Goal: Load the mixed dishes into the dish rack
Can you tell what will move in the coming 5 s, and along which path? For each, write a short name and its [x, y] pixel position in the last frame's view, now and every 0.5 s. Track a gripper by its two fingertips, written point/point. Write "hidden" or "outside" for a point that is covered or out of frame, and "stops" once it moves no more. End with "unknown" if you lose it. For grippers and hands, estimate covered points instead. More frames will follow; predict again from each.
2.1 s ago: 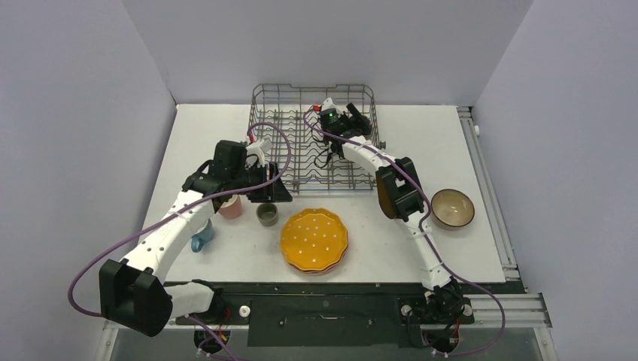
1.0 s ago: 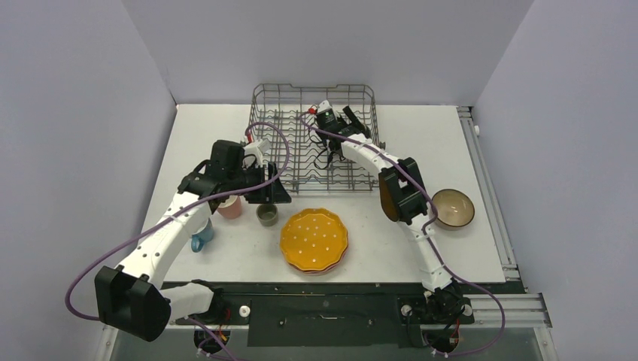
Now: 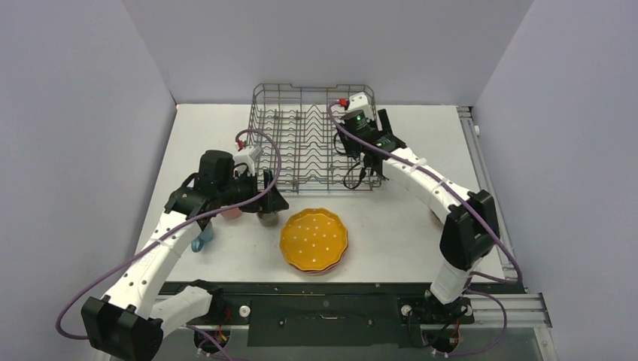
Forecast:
brown bowl with beige interior: [453, 208] [453, 208] [453, 208] [453, 208] [453, 208] [452, 211] [451, 214] [441, 214] [427, 210] [410, 208] [392, 209]
robot's left gripper: [269, 203]/[288, 205] [267, 203]/[289, 205] [268, 206]/[290, 208] [268, 207]/[291, 209] [268, 207]/[291, 209] [268, 207]/[291, 209] [268, 207]/[291, 209] [268, 207]/[290, 209] [268, 207]/[290, 209] [268, 196]/[291, 197] [261, 191]/[286, 192]
robot's right gripper: [359, 143]/[386, 135] [391, 161]/[421, 160] [416, 185]/[444, 190] [424, 205]/[451, 212] [424, 206]/[446, 213] [426, 210]/[439, 213] [430, 211]/[433, 212] [418, 209]/[421, 210] [404, 208]/[407, 208] [392, 212]/[395, 211] [372, 224]/[375, 221]

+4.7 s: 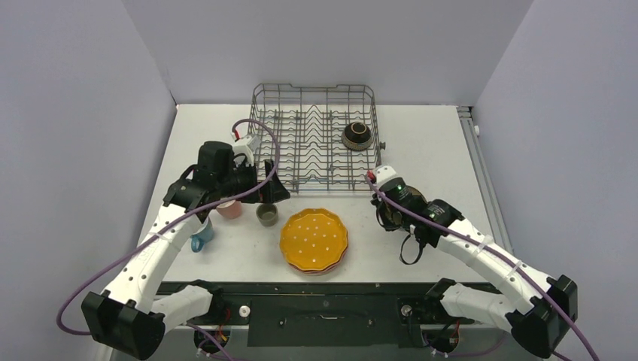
brown bowl with beige interior: [403, 207] [383, 210] [363, 220] [349, 228] [340, 234] [338, 234] [338, 235] [339, 235] [339, 234] [335, 231] [325, 222]
robot's left gripper: [265, 193]/[289, 194] [262, 192]/[288, 195] [275, 194]/[302, 203] [291, 198]/[317, 212] [300, 205]/[326, 222] [305, 212]/[331, 231] [308, 216]/[331, 233] [315, 219]/[331, 232] [324, 225]/[327, 227] [321, 222]/[323, 224] [309, 215]/[311, 217]
robot's right gripper: [384, 217]/[387, 215] [365, 230]/[368, 227] [354, 247]/[355, 243] [347, 260]/[346, 256] [343, 263]/[342, 259] [342, 261]/[341, 257] [342, 264]/[341, 260] [343, 262]/[342, 258] [343, 262]/[342, 258] [342, 257]/[340, 244] [352, 236]/[357, 213]

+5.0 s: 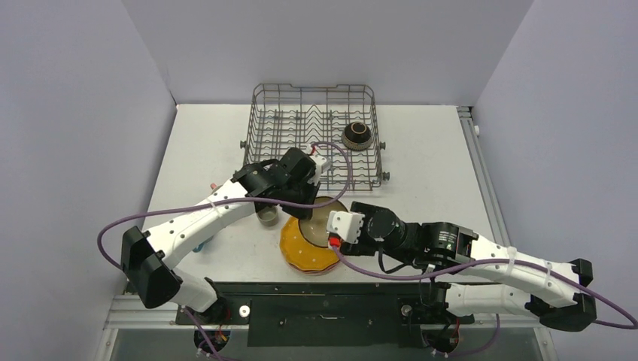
brown bowl with beige interior: [324, 221] [317, 213] [312, 208] [310, 203] [309, 194] [310, 192] [311, 190] stops
robot's left gripper: [308, 214]/[310, 216] [298, 206]/[301, 206] [296, 203]/[299, 203] [295, 200]/[298, 200] [298, 191]/[300, 191] [300, 189]/[303, 189] [302, 188]/[304, 189] stops
robot's right gripper: [353, 233]/[358, 210] [357, 201]/[381, 183] [356, 185]/[389, 178] [348, 180]/[374, 179] [333, 186]/[350, 191] [325, 184]/[338, 193] [318, 185]/[330, 196] [315, 186]/[326, 198] stops

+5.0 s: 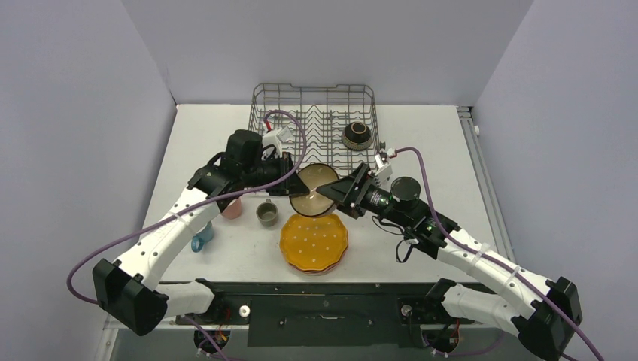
brown bowl with beige interior: [315, 190] [316, 189] [319, 187] [324, 187] [339, 186] [346, 179] [343, 172] [341, 165] [357, 191] [366, 204] [366, 204]
robot's left gripper: [306, 190]/[309, 190] [308, 190]/[311, 190] [310, 186]/[316, 186] [309, 180]/[320, 180] [305, 174]/[318, 175] [301, 176]/[314, 178] [294, 186]/[307, 188] [292, 192]/[304, 195] stops
robot's right gripper: [318, 190]/[326, 199] [319, 189]/[328, 198] [322, 185]/[331, 195] [327, 185]/[339, 194] [339, 185]/[356, 193] [343, 179]/[364, 185] [341, 164]/[363, 168] [345, 157]/[363, 161] [348, 151]/[350, 151] [352, 154]/[354, 155] [361, 167]/[370, 170]

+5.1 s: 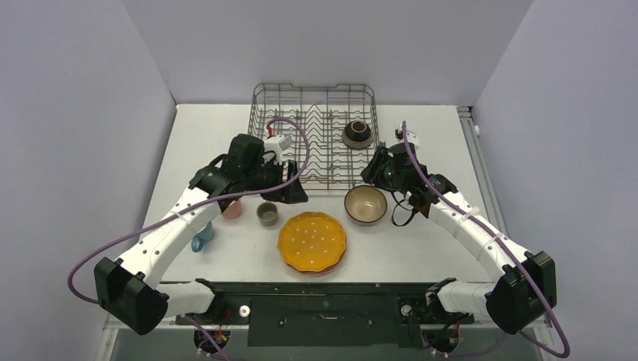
brown bowl with beige interior: [366, 204] [366, 204] [366, 204] [364, 204] [365, 206] [364, 210] [353, 214] [346, 215] [343, 215] [341, 216] [338, 217]
robot's left gripper: [292, 195]/[307, 198] [290, 199]/[306, 202] [289, 201]/[306, 204] [289, 202]/[306, 204] [290, 203]/[307, 205] [304, 205]/[322, 208] [312, 205]/[334, 209] [316, 210]/[337, 215] [323, 213]/[328, 214] stops
robot's right gripper: [363, 173]/[375, 177] [368, 191]/[385, 197] [372, 199]/[390, 204] [379, 211]/[387, 213] [384, 212]/[387, 213] [385, 215]/[389, 215] [372, 214]/[376, 214] [364, 213]/[368, 213] [364, 214]/[368, 214] [357, 212]/[367, 212] [351, 209]/[373, 211]

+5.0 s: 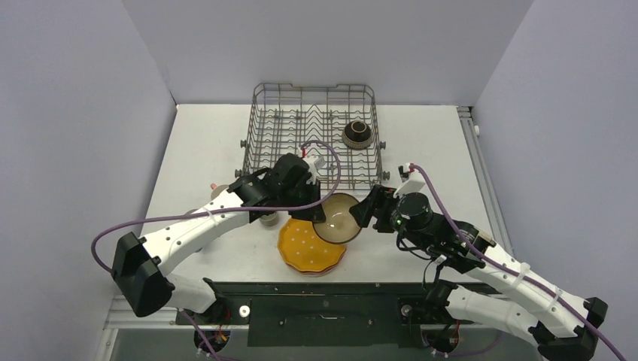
brown bowl with beige interior: [338, 217] [335, 211] [336, 207] [337, 206] [338, 205] [338, 205] [337, 203] [339, 204] [340, 203] [341, 200] [343, 197]
robot's left gripper: [322, 218]/[325, 218] [323, 212]/[325, 212] [325, 209]/[327, 209] [327, 208]/[329, 208] [327, 209]/[330, 209] [328, 208]/[330, 208] [325, 207]/[334, 207] [323, 206]/[333, 205] [321, 204]/[332, 204] [322, 205]/[332, 204] [327, 204]/[331, 203]
robot's right gripper: [351, 209]/[373, 211] [346, 211]/[364, 216] [340, 210]/[352, 218] [345, 206]/[353, 215] [346, 205]/[353, 214] [346, 204]/[354, 212] [345, 200]/[353, 209] [345, 200]/[354, 209] [347, 202]/[357, 211] [348, 196]/[356, 207] [349, 192]/[356, 207]

